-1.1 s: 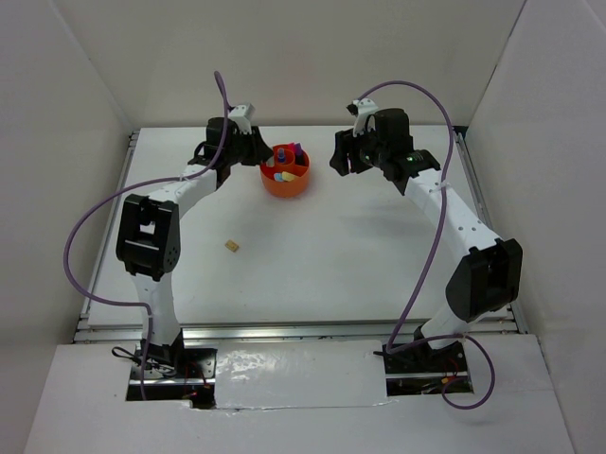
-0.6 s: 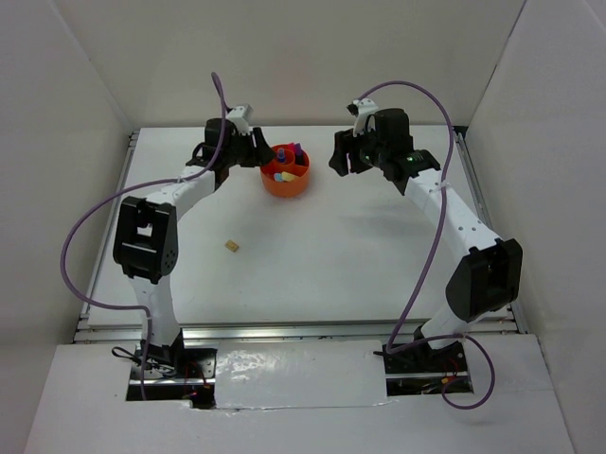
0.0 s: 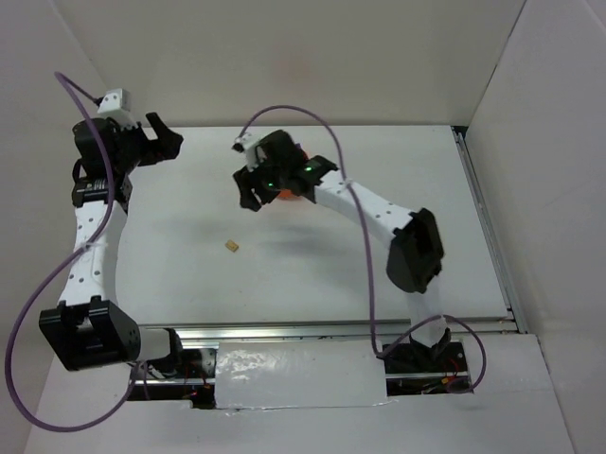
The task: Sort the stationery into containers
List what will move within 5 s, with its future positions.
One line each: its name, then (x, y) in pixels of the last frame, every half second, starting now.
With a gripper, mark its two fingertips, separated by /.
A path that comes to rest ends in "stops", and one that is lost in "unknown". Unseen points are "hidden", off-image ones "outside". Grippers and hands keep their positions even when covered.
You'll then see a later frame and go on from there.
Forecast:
small tan eraser: (232, 246) (232, 246) hidden hidden hidden hidden hidden hidden hidden hidden (269, 172)
robot's left gripper: (152, 140)/(182, 136) (147, 186)/(174, 178) (152, 187)/(178, 178) (157, 191)/(181, 180) (160, 192)/(183, 181) (164, 197)/(185, 185) (164, 198)/(186, 185) (164, 200)/(186, 187) (163, 200)/(185, 187) (163, 199)/(188, 189) (161, 201)/(190, 198)
robot's right gripper: (242, 205)/(254, 193) (223, 258)/(236, 242) (229, 257)/(241, 243) (230, 250)/(236, 243) (244, 227)/(247, 223) (258, 162)/(262, 158) (262, 158)/(267, 154) (265, 162)/(270, 159) (265, 167)/(273, 160) (262, 164)/(274, 154) (360, 131)/(392, 122)

